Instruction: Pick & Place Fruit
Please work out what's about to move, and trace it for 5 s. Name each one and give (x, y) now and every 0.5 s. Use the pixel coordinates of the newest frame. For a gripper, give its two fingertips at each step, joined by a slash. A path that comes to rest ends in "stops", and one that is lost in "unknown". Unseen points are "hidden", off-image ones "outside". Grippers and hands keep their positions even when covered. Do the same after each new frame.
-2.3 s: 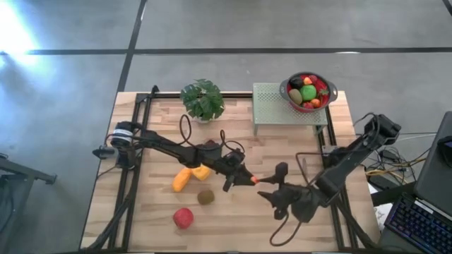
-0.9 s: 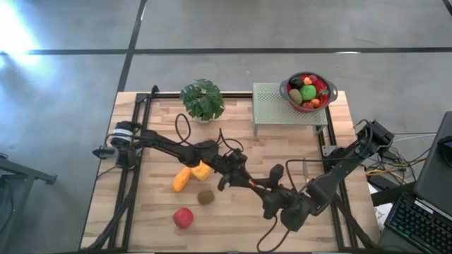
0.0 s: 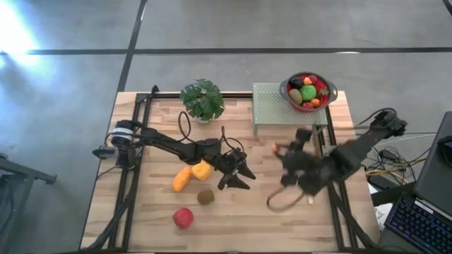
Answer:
small orange-red peach: (275, 148) (299, 97) hidden hidden hidden hidden hidden (319, 92) stops
robot's left gripper: (256, 179)/(251, 188) (256, 177)/(252, 187) (257, 177)/(252, 186) (256, 177)/(252, 187) (256, 177)/(252, 187) (255, 179)/(251, 189) (245, 179)/(243, 192) (219, 192)/(217, 208) (205, 197)/(205, 212) (204, 194)/(206, 208) (203, 190)/(207, 204)
robot's right gripper: (273, 151)/(275, 145) (297, 100)/(301, 96) (306, 84)/(310, 81) (315, 84)/(319, 82) (315, 88)/(321, 85) (313, 89)/(322, 84) (302, 95)/(310, 89) (288, 122)/(293, 115) (283, 133)/(288, 125) (281, 137)/(285, 130) (281, 138)/(286, 130)

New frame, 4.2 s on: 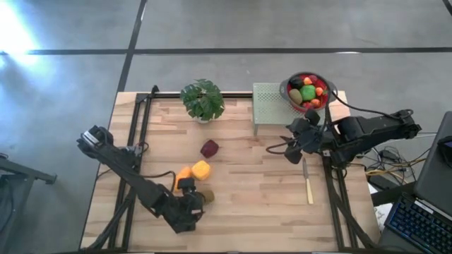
brown kiwi: (206, 198) (206, 198) (206, 198) (208, 197) (220, 196) (231, 195) (238, 193) (240, 193) (241, 193) (252, 175) (267, 153)
robot's left gripper: (204, 196)/(205, 211) (204, 190)/(208, 204) (202, 191)/(206, 204) (203, 191)/(206, 203) (207, 194)/(211, 205) (229, 198)/(231, 207) (237, 193)/(237, 201) (240, 193)/(239, 202) (241, 193)/(239, 202) (240, 188)/(239, 200) (241, 187)/(239, 199)
robot's right gripper: (281, 137)/(286, 128) (281, 138)/(285, 130) (281, 139)/(286, 130) (281, 138)/(285, 131) (267, 163)/(268, 153) (264, 199)/(261, 189) (254, 203)/(250, 186) (243, 204)/(239, 188) (241, 198)/(238, 186) (242, 196)/(240, 184) (262, 176)/(262, 163)

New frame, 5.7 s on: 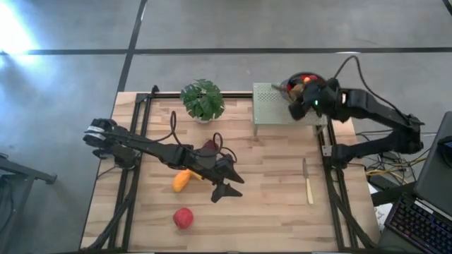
brown kiwi: (298, 92) hidden hidden hidden hidden hidden (309, 80) stops
robot's left gripper: (244, 183)/(243, 195) (244, 183)/(242, 195) (244, 183)/(242, 195) (243, 183)/(242, 196) (243, 183)/(242, 195) (243, 183)/(242, 195) (238, 184)/(236, 197) (218, 191)/(218, 205) (190, 190)/(196, 203) (175, 181)/(184, 190) (174, 179)/(183, 187)
robot's right gripper: (296, 97)/(306, 90) (303, 88)/(313, 83) (305, 85)/(317, 81) (303, 84)/(314, 79) (304, 82)/(316, 77) (303, 83)/(318, 75) (303, 83)/(316, 75) (292, 106)/(300, 97) (282, 123)/(289, 113) stops

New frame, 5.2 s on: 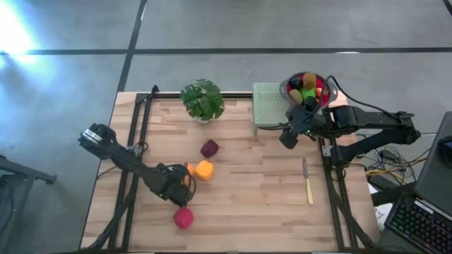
long orange mango: (185, 176) (191, 181) (197, 185) (203, 189) (220, 174) (246, 156) (253, 153) (253, 152) (255, 150) (268, 132) (284, 111)
robot's left gripper: (173, 177)/(182, 185) (176, 178)/(182, 184) (183, 179)/(187, 186) (204, 190)/(202, 201) (222, 168)/(223, 181) (245, 149)/(248, 161) (252, 146)/(254, 159) (251, 146)/(254, 159) (250, 144)/(254, 163) (247, 146)/(252, 168) (247, 146)/(252, 168)
robot's right gripper: (280, 123)/(287, 114) (280, 123)/(286, 114) (263, 148)/(263, 139) (252, 167)/(250, 155) (250, 170)/(247, 148) (248, 165)/(247, 141) (249, 163)/(248, 142) (249, 159)/(248, 146) (249, 159)/(248, 145) (268, 121)/(274, 111) (287, 104)/(294, 96)

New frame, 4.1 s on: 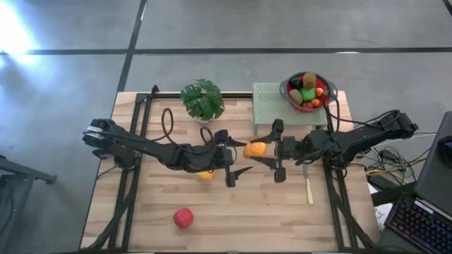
long orange mango: (255, 150) (271, 128) (287, 106) (299, 88) (299, 83) hidden hidden (322, 82) (325, 82) stops
robot's right gripper: (250, 157)/(250, 143) (273, 117)/(280, 107) (288, 101)/(296, 94) (292, 86)/(302, 81) (291, 83)/(301, 80) (293, 84)/(303, 81) (300, 77)/(311, 73) (317, 73)/(328, 70) (320, 76)/(332, 72) (318, 81)/(329, 78) (316, 83)/(330, 78)

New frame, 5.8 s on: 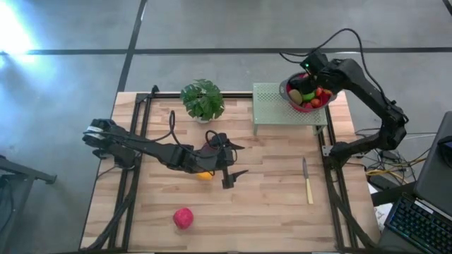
red pomegranate: (183, 218) (183, 218) (183, 218) (183, 218) (183, 218) (183, 220) (183, 220) (181, 220) (182, 219) (187, 219) (192, 219)
robot's left gripper: (244, 148)/(248, 169) (235, 154)/(237, 175) (208, 177)/(208, 198) (186, 203)/(188, 225) (182, 210)/(187, 230) (181, 211)/(187, 230) (179, 211)/(185, 230) (176, 211)/(183, 229) (179, 210)/(182, 230) (179, 209)/(182, 229) (191, 211)/(195, 230)
robot's right gripper: (316, 80)/(331, 74) (302, 95)/(311, 88) (288, 123)/(293, 115) (287, 126)/(293, 117) (287, 125)/(294, 115) (286, 124)/(294, 113) (285, 125)/(293, 112) (283, 126)/(292, 112) (284, 125)/(291, 113) (284, 125)/(291, 113) (281, 150)/(285, 137)

